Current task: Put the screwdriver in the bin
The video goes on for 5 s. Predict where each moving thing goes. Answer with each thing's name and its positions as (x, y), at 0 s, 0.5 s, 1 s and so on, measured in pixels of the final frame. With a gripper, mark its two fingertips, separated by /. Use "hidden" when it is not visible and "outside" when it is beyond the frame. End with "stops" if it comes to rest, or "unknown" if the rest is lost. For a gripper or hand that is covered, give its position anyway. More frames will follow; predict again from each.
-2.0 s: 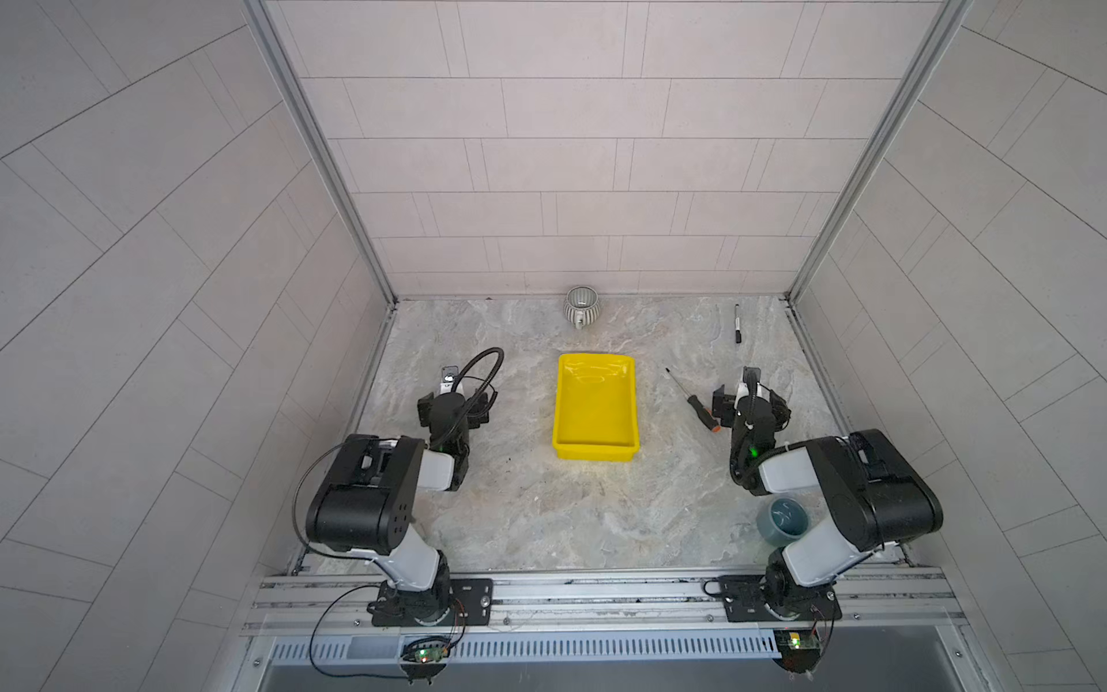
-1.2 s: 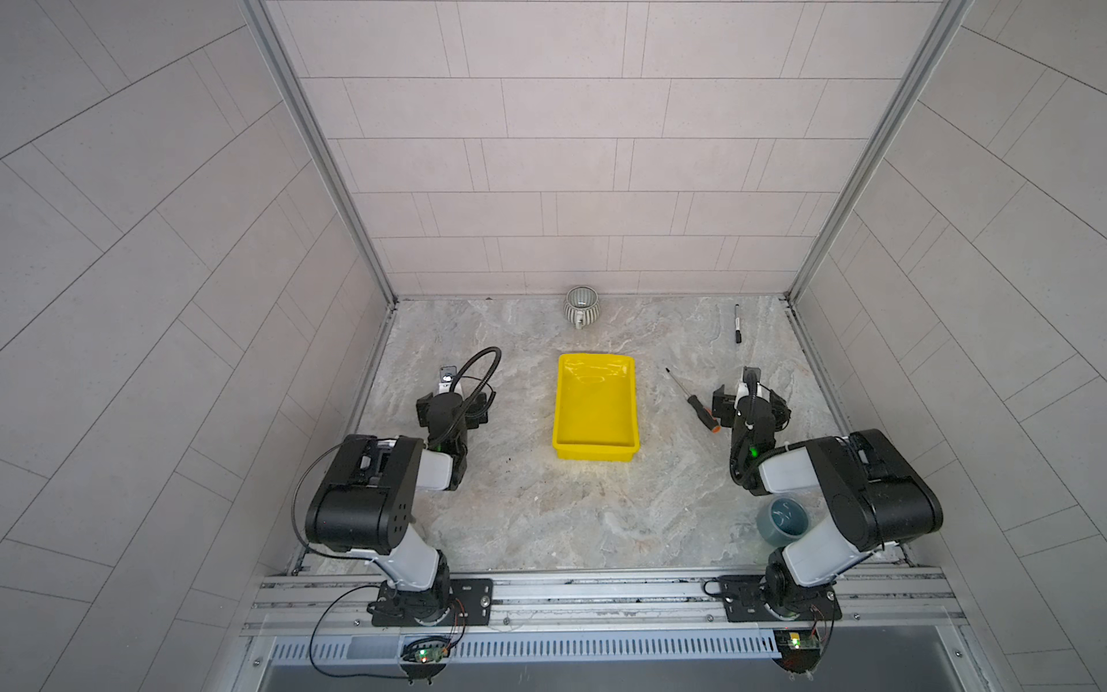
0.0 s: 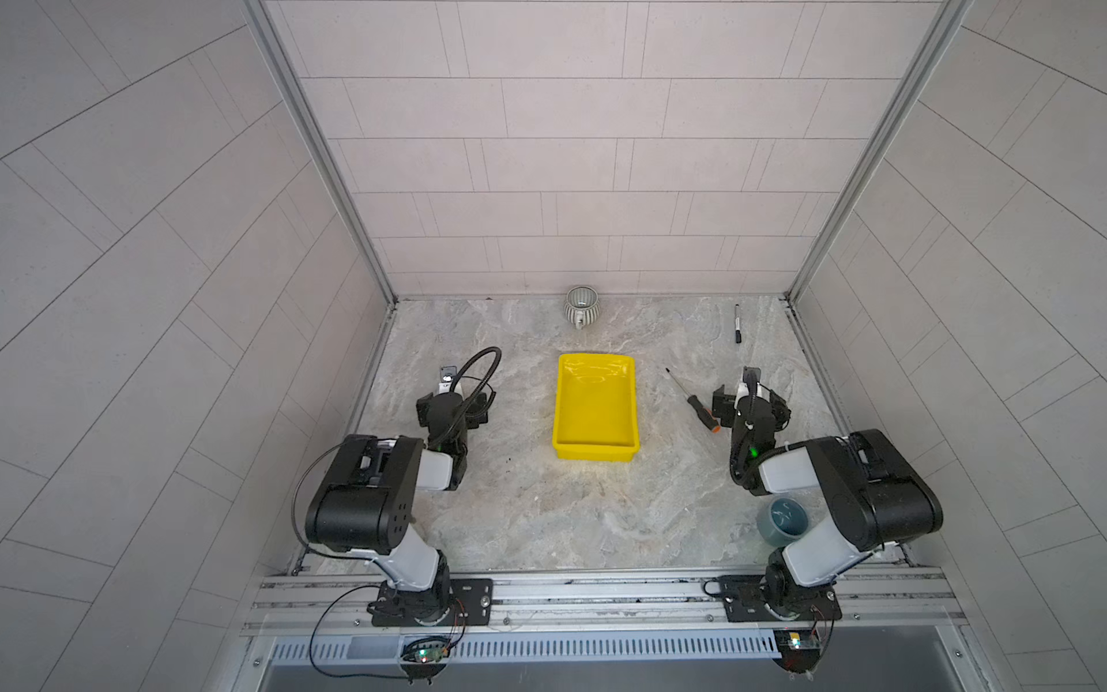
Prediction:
black and orange screwdriver: (695, 403) (695, 403) (695, 403) (695, 403) (695, 403) (695, 403) (695, 403) (695, 403) (697, 403) (697, 401) (670, 389)
left gripper: (431, 393)/(483, 384) (431, 393)/(483, 384) (431, 393)/(483, 384) (431, 392)/(483, 383) (430, 377)/(485, 371) (469, 406)/(515, 404) (466, 420)/(512, 419) (445, 438)/(495, 436) (427, 455)/(479, 441) stops
right gripper: (721, 384)/(773, 389) (721, 384)/(773, 389) (721, 384)/(773, 389) (721, 384)/(773, 389) (717, 382)/(772, 383) (731, 423)/(784, 427) (718, 423)/(763, 424) (687, 413)/(721, 407) (692, 415)/(709, 412) (694, 415)/(707, 412) (666, 406)/(681, 404)

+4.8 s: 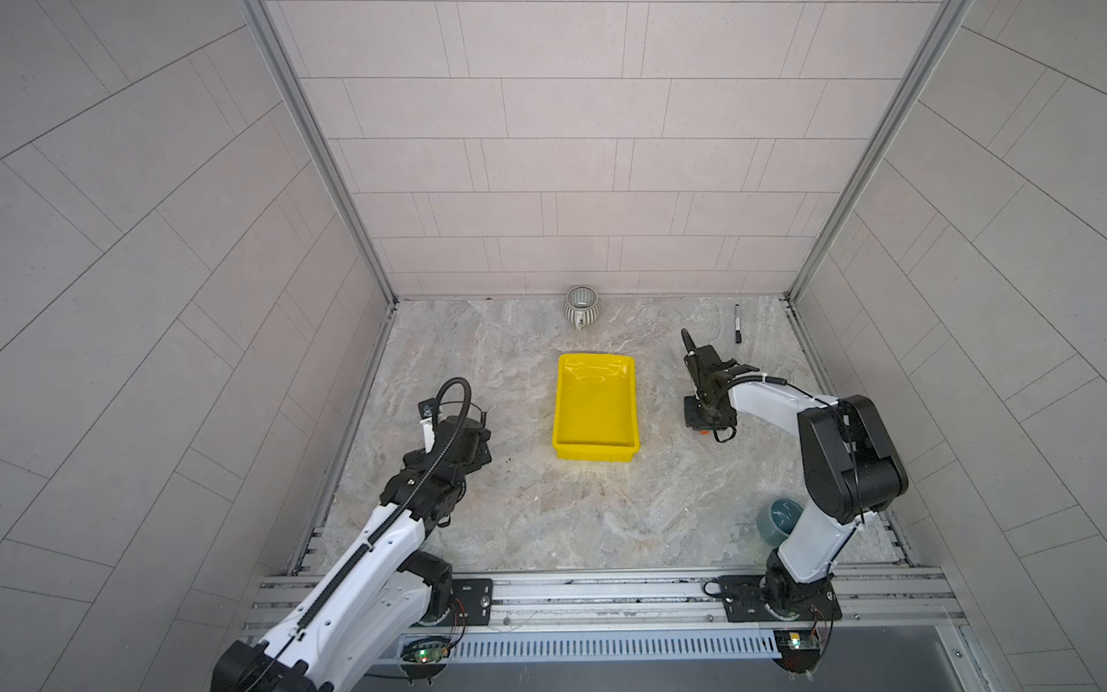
black and orange screwdriver: (697, 401) (638, 375) (595, 389) (579, 398) (576, 401) (576, 401) (572, 410) stops
right gripper: (694, 415)/(707, 412) (635, 396)/(650, 394) (588, 408)/(604, 408) (572, 417)/(588, 417) (570, 420)/(585, 420) (569, 420)/(585, 420) (565, 422)/(594, 422) (651, 388)/(703, 393) (707, 375)/(765, 379) (715, 386)/(767, 386) (721, 385)/(773, 387)

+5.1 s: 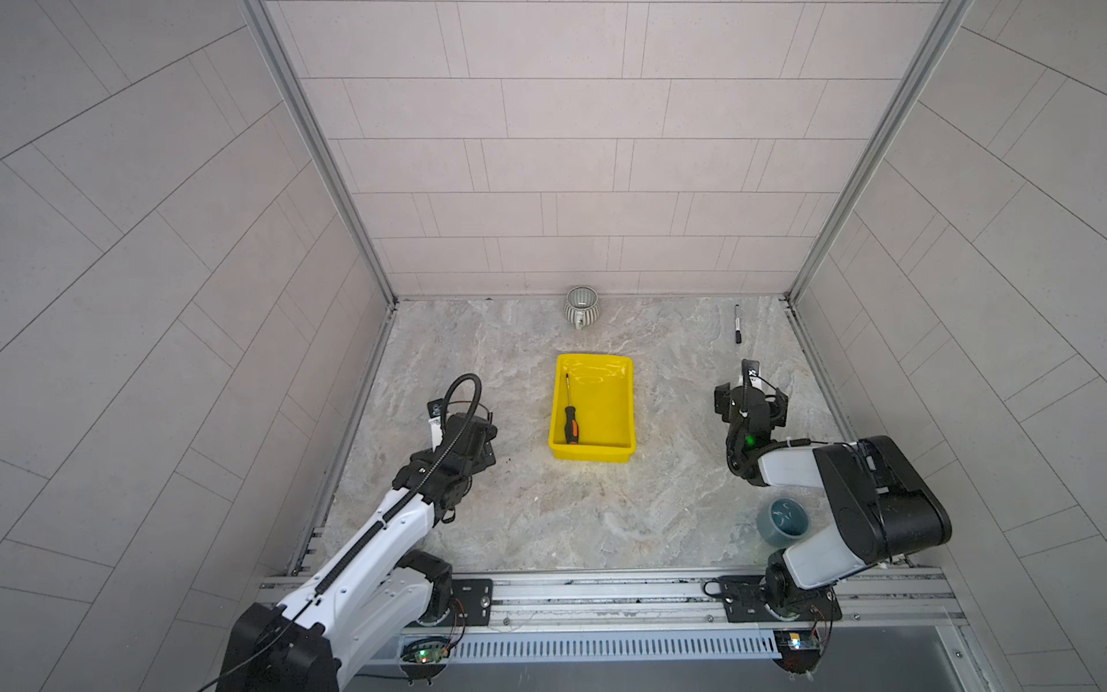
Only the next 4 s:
left gripper: (432, 455)/(484, 441) (434, 453)/(486, 440) (431, 406)/(494, 388) (432, 399)/(488, 391) (431, 397)/(483, 390) (420, 398)/(476, 393) (425, 411)/(479, 406) (428, 391)/(481, 384) (426, 391)/(479, 384)

